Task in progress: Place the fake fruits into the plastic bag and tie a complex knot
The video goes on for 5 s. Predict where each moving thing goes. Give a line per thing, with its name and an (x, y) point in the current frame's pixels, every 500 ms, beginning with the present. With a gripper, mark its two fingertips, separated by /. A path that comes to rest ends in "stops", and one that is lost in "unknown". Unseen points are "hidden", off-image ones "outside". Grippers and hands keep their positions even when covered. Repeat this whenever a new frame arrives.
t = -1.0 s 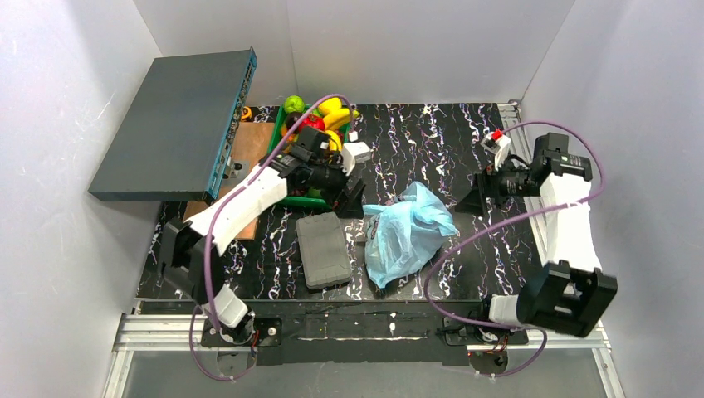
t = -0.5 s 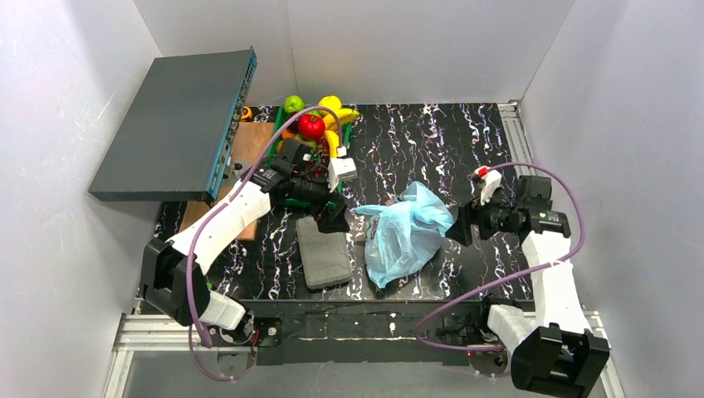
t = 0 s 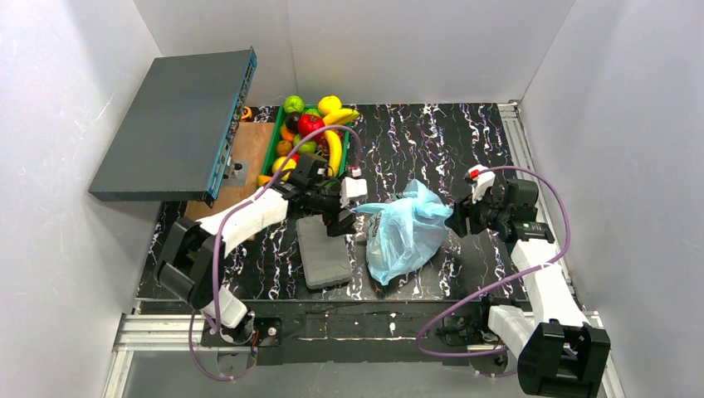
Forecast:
light blue plastic bag: (406, 232) (410, 231) (411, 228) (409, 222) (409, 224) (410, 223) (416, 207) stops
robot's left gripper: (354, 205)/(357, 232) (367, 199)/(368, 216) (372, 202)/(373, 205) (360, 193)/(360, 195) (344, 209)/(344, 210) (346, 197)/(346, 198) (344, 199)/(344, 201) (340, 195)/(340, 196) (344, 197)/(345, 203) (344, 171)/(357, 199) (292, 166)/(320, 177)
robot's right gripper: (446, 221)/(461, 211) (447, 215)/(458, 207) (453, 205)/(454, 204) (461, 200)/(461, 200) (468, 212)/(468, 212) (475, 204)/(475, 204) (476, 202)/(476, 202) (484, 204)/(484, 204) (489, 206)/(497, 196) (481, 192)/(505, 167) (476, 182)/(503, 176)

